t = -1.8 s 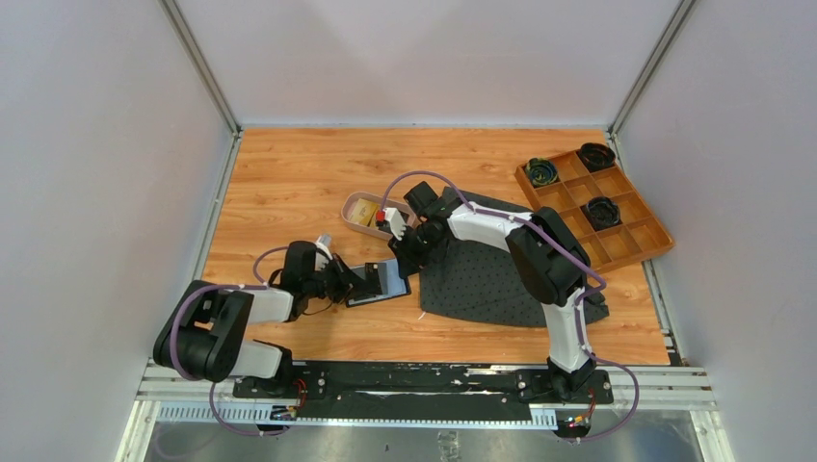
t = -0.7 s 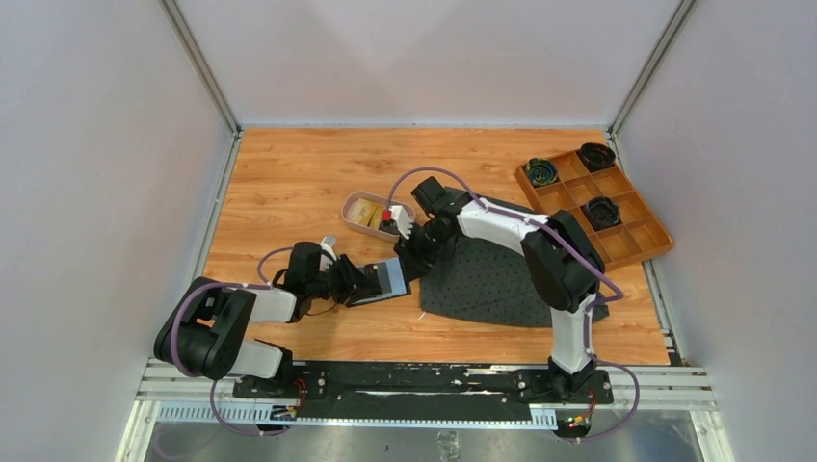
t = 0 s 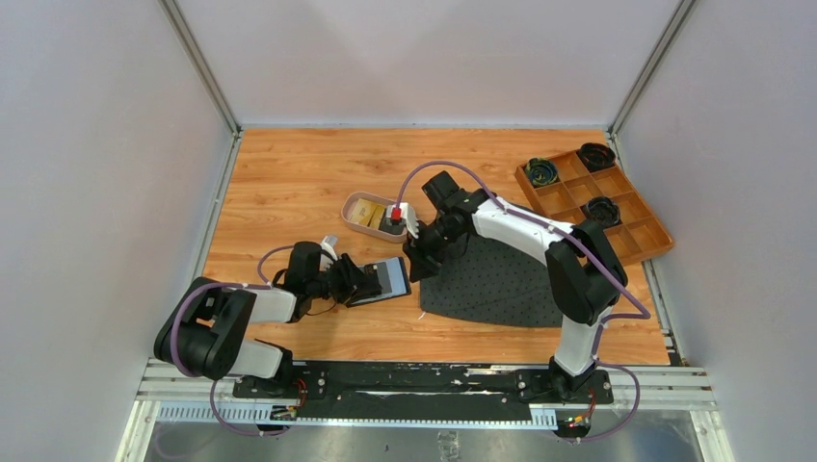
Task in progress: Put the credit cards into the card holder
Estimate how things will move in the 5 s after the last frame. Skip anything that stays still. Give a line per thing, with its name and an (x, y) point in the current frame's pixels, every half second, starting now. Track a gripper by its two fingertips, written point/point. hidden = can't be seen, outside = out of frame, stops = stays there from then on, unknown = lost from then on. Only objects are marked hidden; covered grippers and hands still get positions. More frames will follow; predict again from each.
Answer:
robot's right gripper: (411, 280)/(412, 264) (407, 281)/(408, 268) (405, 276)/(406, 265) (396, 269)/(398, 267) (381, 267)/(383, 267) (360, 273)/(362, 273) (356, 275)/(359, 275) (363, 279)/(366, 278) (374, 272)/(377, 270) (382, 263)/(385, 261) (406, 258)/(409, 256)

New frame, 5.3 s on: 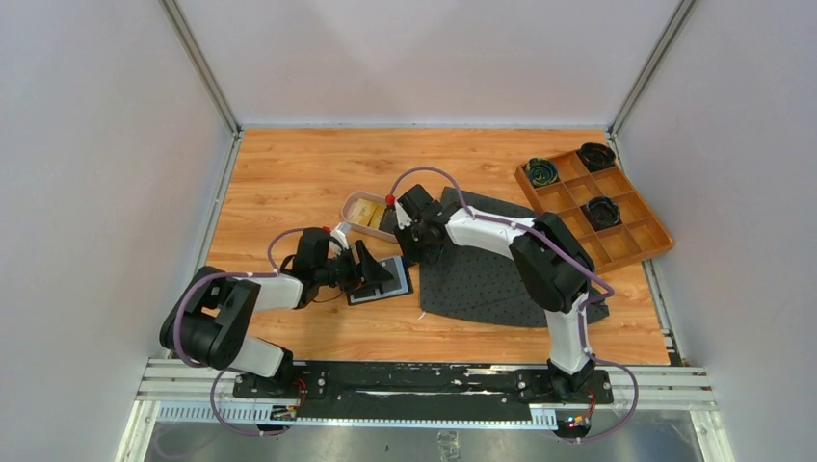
robot's left gripper: (379, 284)/(392, 275) (383, 280)/(396, 272) (372, 280)/(390, 273) (352, 256)/(375, 256) (323, 245)/(356, 248) (296, 222)/(335, 231) (291, 239)/(330, 247) stops
robot's right gripper: (406, 265)/(409, 264) (404, 268)/(407, 266) (406, 253)/(413, 247) (434, 238)/(437, 224) (436, 272)/(433, 250) (418, 280)/(421, 264) (415, 279)/(423, 264) (414, 277)/(424, 264) (412, 280)/(424, 270) stops

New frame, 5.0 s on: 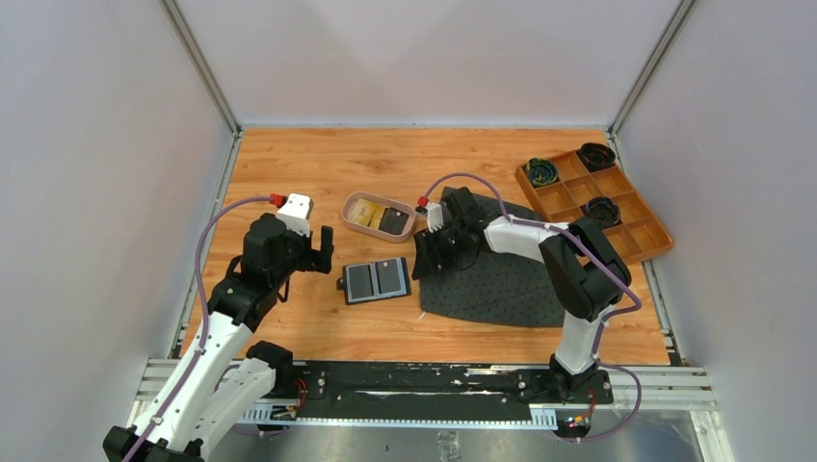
robot's left gripper: (293, 237)/(331, 245) (294, 237)/(332, 245) (307, 242)/(343, 248) (325, 281)/(355, 276) (328, 281)/(355, 275) (351, 263)/(371, 261) (369, 273)/(385, 272) (373, 280)/(389, 278) (375, 284)/(391, 283) stops
robot's right gripper: (413, 277)/(424, 271) (403, 283)/(412, 277) (397, 278)/(408, 271) (397, 270)/(407, 265) (398, 271)/(408, 265) (407, 267)/(415, 260) (407, 267)/(414, 260) (407, 268)/(414, 260) (407, 268)/(414, 261) (408, 267)/(415, 259) (407, 263)/(413, 253)

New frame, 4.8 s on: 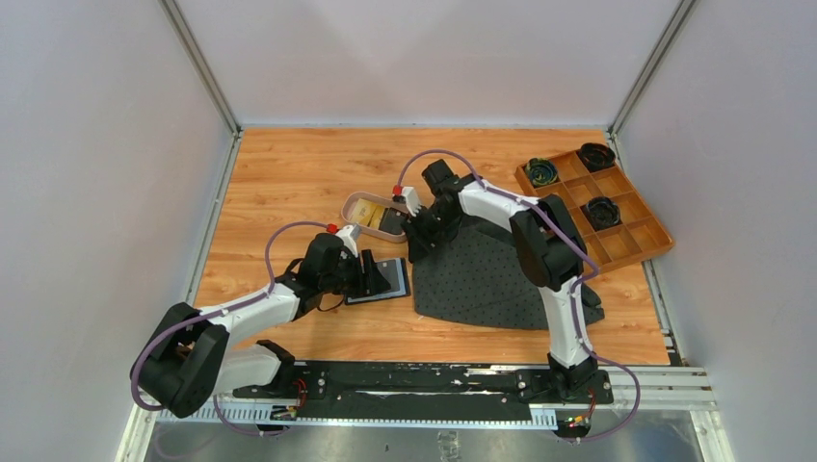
robot's left gripper: (376, 286)/(390, 285) (374, 286)/(388, 285) (373, 286)/(387, 286) (374, 285)/(387, 285) (374, 285)/(387, 284) (363, 273)/(381, 273) (331, 264)/(360, 265) (339, 263)/(360, 265) (351, 258)/(363, 259) (351, 260)/(353, 261) (356, 269)/(357, 269)
robot's right gripper: (410, 261)/(416, 251) (401, 264)/(405, 254) (397, 268)/(400, 260) (400, 272)/(404, 266) (404, 272)/(405, 271) (407, 269)/(407, 269) (408, 256)/(408, 256) (409, 259)/(410, 259) stops

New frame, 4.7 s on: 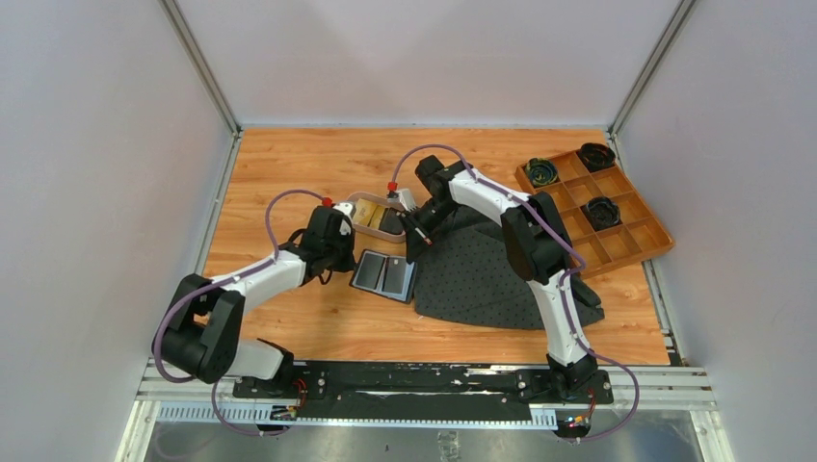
black card holder: (383, 276) (383, 279) (384, 284) (384, 289) (383, 291) (386, 292) (389, 291) (392, 289) (394, 287) (394, 285) (392, 280)
robot's left gripper: (353, 261)/(354, 261) (359, 266)/(359, 266) (378, 266)/(378, 266) (393, 278)/(394, 278) (391, 274)/(407, 275) (353, 238)/(380, 247) (337, 260)/(364, 263) (346, 267)/(370, 269) (358, 272)/(376, 273) (373, 289)/(390, 291) (385, 286)/(398, 290)
robot's right gripper: (409, 261)/(409, 261) (407, 264)/(407, 264) (400, 272)/(400, 272) (395, 272)/(395, 272) (395, 273)/(396, 273) (397, 275)/(397, 275) (401, 274)/(401, 274) (404, 270)/(404, 270) (404, 268)/(404, 268) stops

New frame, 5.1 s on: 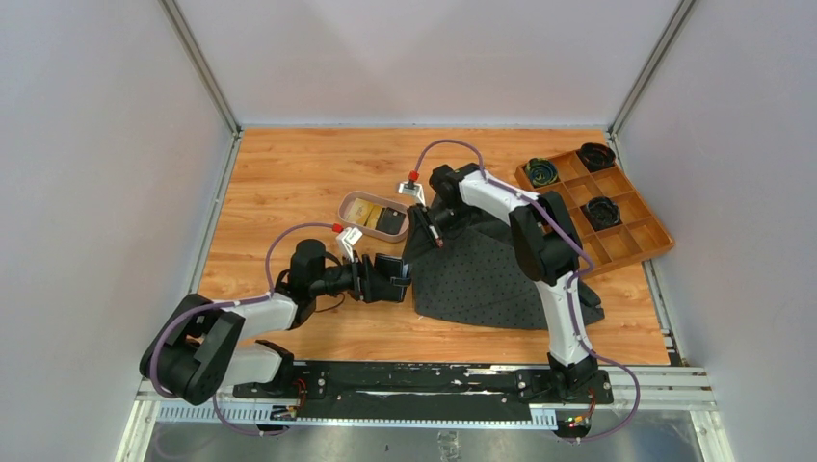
black card holder: (391, 278) (385, 268) (379, 257) hidden (370, 281) (370, 282) (373, 284) stops
robot's left gripper: (390, 286)/(400, 290) (399, 289)/(400, 290) (384, 265)/(386, 266) (352, 272)/(356, 274) (355, 271)/(359, 274) (357, 281)/(361, 283) (356, 280)/(374, 292) (379, 278)/(407, 293) (366, 262)/(400, 276) (340, 251)/(377, 261) (330, 257)/(365, 260)
robot's right gripper: (402, 261)/(402, 261) (408, 261)/(400, 256) (428, 256)/(420, 238) (455, 233)/(465, 206) (455, 236)/(467, 214) (454, 235)/(466, 214) (454, 235)/(465, 214) (454, 236)/(465, 214) (456, 248)/(463, 223) (459, 263)/(459, 230) (450, 270)/(448, 239)

